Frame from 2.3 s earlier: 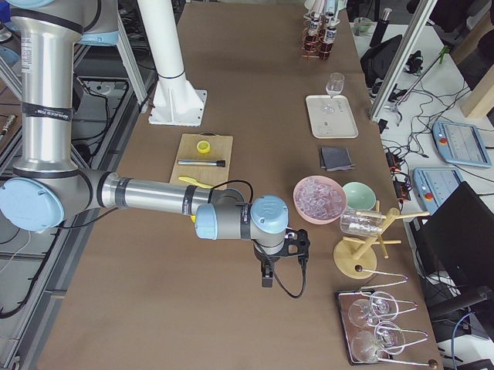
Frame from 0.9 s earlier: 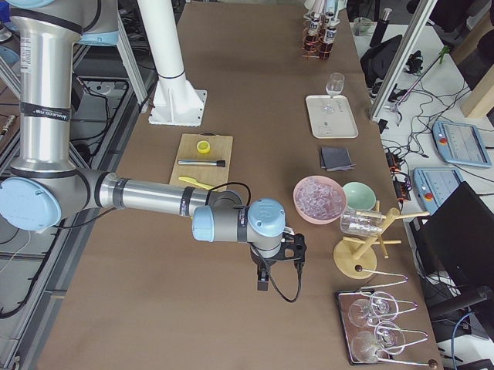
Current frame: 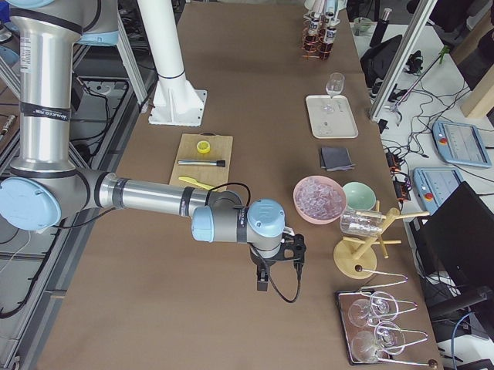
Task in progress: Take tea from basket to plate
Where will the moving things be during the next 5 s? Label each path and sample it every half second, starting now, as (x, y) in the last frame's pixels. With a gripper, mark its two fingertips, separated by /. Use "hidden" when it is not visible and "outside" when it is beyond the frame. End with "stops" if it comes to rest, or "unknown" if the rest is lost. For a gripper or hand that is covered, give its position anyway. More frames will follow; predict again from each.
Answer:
copper wire basket: (318, 37) (318, 37) (318, 37) (318, 37) (318, 37) (318, 37) (318, 37) (318, 37) (317, 36) (312, 34) (304, 39)
tea bottle with white cap: (327, 41) (327, 41) (327, 41) (327, 41) (327, 41) (327, 41) (327, 41) (327, 41) (326, 40) (322, 38) (314, 44)
tea bottle with white cap: (312, 34) (312, 34) (312, 34) (312, 34) (312, 34) (312, 34) (312, 34) (312, 34) (311, 33) (306, 29) (297, 34)
tea bottle with white cap: (326, 30) (326, 30) (326, 30) (326, 30) (326, 30) (326, 30) (326, 30) (326, 30) (325, 29) (320, 26) (312, 30)
robot's left gripper: outside outside outside outside outside outside outside (317, 1)/outside (319, 4)/(329, 2) (322, 1)/outside outside

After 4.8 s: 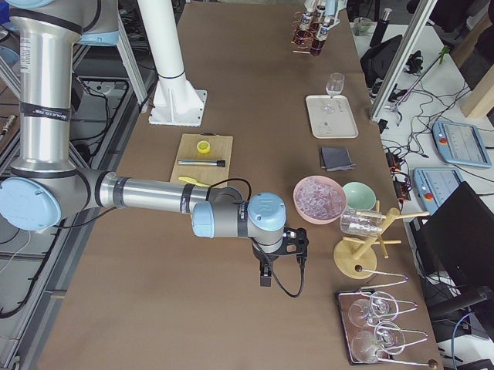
copper wire basket: (310, 32) (294, 51) (279, 70) (264, 88) (259, 93) (253, 97) stops
tea bottle with white cap: (320, 37) (305, 57) (290, 77) (276, 97) (270, 102) (263, 107) stops
tea bottle with white cap: (303, 27) (287, 46) (271, 65) (256, 83) (251, 88) (245, 92) stops
tea bottle with white cap: (316, 24) (303, 41) (289, 58) (276, 75) (271, 79) (265, 84) stops
robot's left gripper: outside (298, 4)/(303, 3) (285, 26)/(289, 24) (265, 51)/(270, 51) (253, 62)/(258, 62) stops
robot's right gripper: (267, 252)/(266, 280) (268, 252)/(267, 280) (268, 251)/(267, 280) (268, 251)/(267, 280) (267, 247)/(267, 275) (271, 222)/(274, 249) (278, 187)/(291, 207) (286, 144)/(304, 157) (289, 117)/(308, 125) (275, 102)/(296, 107) (261, 94)/(282, 98)

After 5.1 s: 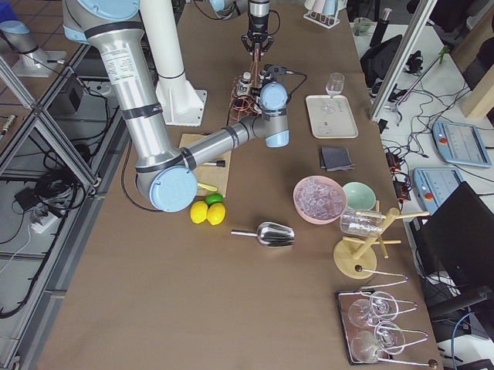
tea bottle with white cap: (261, 106) hidden hidden hidden hidden hidden hidden hidden hidden (332, 76) (339, 93)
robot's right gripper: (258, 93)/(278, 97) (250, 87)/(269, 91) (250, 87)/(269, 91) (255, 88)/(272, 91) (256, 89)/(269, 91) (260, 89)/(267, 90) (264, 81)/(271, 82) (275, 63)/(282, 65) (300, 50)/(308, 52) (337, 59)/(345, 61) (350, 81)/(357, 83)

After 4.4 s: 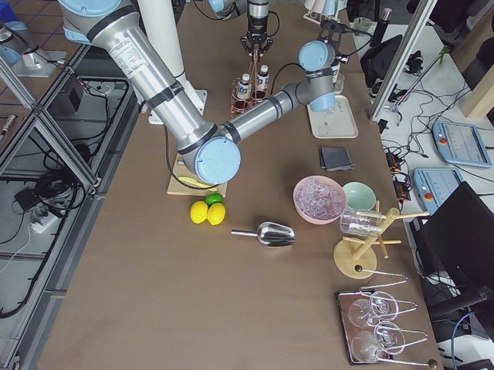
copper wire basket: (251, 97) (250, 97) (250, 97) (250, 97) (253, 96) (258, 93) (263, 90) (274, 73) (287, 53) (298, 37) (306, 35)
tea bottle with white cap: (331, 73) (338, 90) (345, 107) (340, 111) stops
tea bottle with white cap: (242, 93) (242, 93) (242, 93) (242, 93) (245, 91) (250, 88) (255, 85) (266, 68) (279, 48) (292, 31) (300, 30)
tea bottle with white cap: (262, 85) (261, 85) (261, 85) (261, 85) (264, 83) (269, 81) (275, 78) (285, 61) (296, 42) (307, 25) (314, 25)
robot's left gripper: (253, 63)/(258, 63) (253, 63)/(258, 63) (253, 63)/(258, 63) (253, 64)/(257, 64) (252, 64)/(257, 64) (252, 64)/(257, 64) (261, 54)/(266, 54) (274, 34)/(279, 34) (287, 18)/(291, 18) outside outside
robot's right gripper: (331, 55)/(339, 57) (350, 78)/(357, 81) (348, 89)/(355, 92) (342, 92)/(348, 95) (338, 93)/(343, 96) (337, 94)/(342, 97) (331, 89)/(347, 97) (334, 88)/(350, 96) (336, 88)/(354, 96) (333, 95)/(351, 104) (329, 104)/(344, 117)

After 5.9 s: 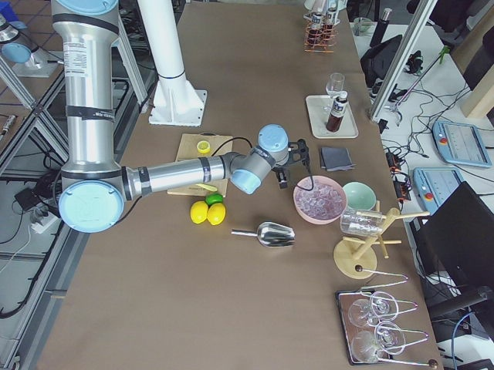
robot's left gripper: outside outside outside outside outside outside outside outside/(273, 2) stops
robot's right gripper: (279, 161)/(284, 182) (275, 191)/(274, 214) (274, 234)/(268, 256) (275, 248)/(271, 272) (271, 253)/(271, 278) (275, 246)/(274, 272) stops

